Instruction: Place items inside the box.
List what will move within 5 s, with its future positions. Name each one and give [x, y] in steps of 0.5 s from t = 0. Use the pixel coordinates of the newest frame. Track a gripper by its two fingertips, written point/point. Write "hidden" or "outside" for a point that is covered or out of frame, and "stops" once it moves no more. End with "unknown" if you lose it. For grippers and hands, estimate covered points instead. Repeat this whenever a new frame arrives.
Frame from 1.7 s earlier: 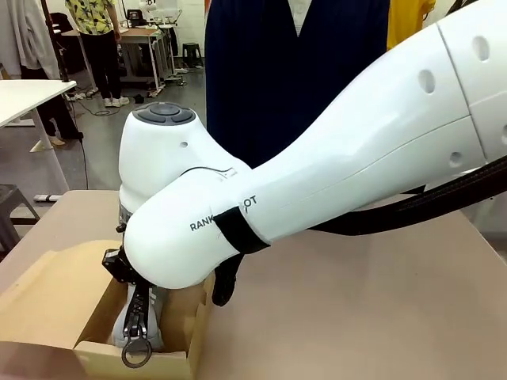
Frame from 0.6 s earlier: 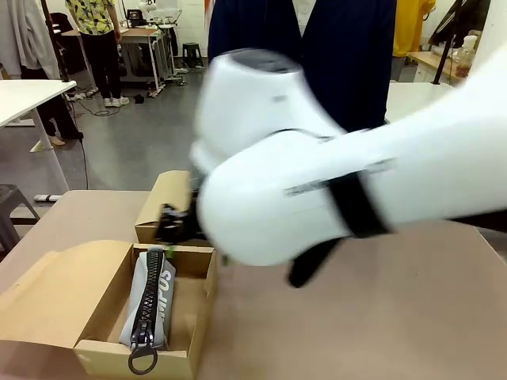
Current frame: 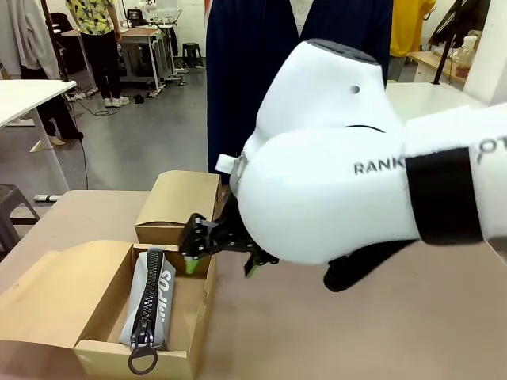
robot's left gripper: outside outside outside outside outside outside/[3, 207] [47, 204]/[57, 191] [47, 204]/[57, 191] [46, 208]/[58, 191] [29, 255]/[49, 225] outside/[18, 263]
robot's right gripper: [240, 273]/[188, 267] [351, 234]/[333, 189] [408, 269]/[378, 233] [422, 254]/[396, 214] stops

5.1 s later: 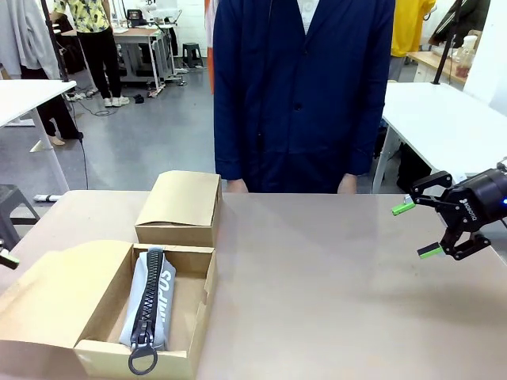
gray zippered pencil case: [148, 302] [148, 302] [148, 302] [148, 302] [148, 302] [148, 302] [148, 302] [153, 301] [160, 301] stops
cardboard box with hinged lid: [113, 308] [115, 310] [116, 310] [115, 310] [114, 309] [113, 308] [113, 308] [114, 304] [116, 296] [120, 286] [144, 294]
robot's left gripper: outside/[16, 271] outside/[32, 298] [2, 331]/[34, 299] [1, 330]/[32, 299] outside/[29, 296] outside/[17, 289] outside/[31, 297] [16, 312]/[48, 278] [9, 285]/[43, 249] [31, 277]/[64, 234] [107, 251]/[132, 215]

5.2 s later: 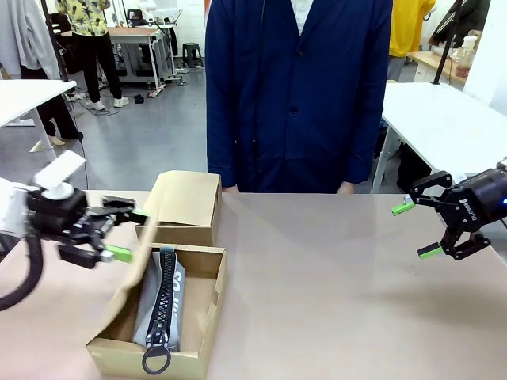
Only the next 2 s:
cardboard box with hinged lid: [158, 301] [160, 308] [161, 311] [161, 307] [161, 306]
robot's left gripper: [147, 264]/[166, 229] [199, 302]/[213, 265] [202, 295]/[213, 259] [90, 261]/[121, 238] [20, 229]/[34, 236]

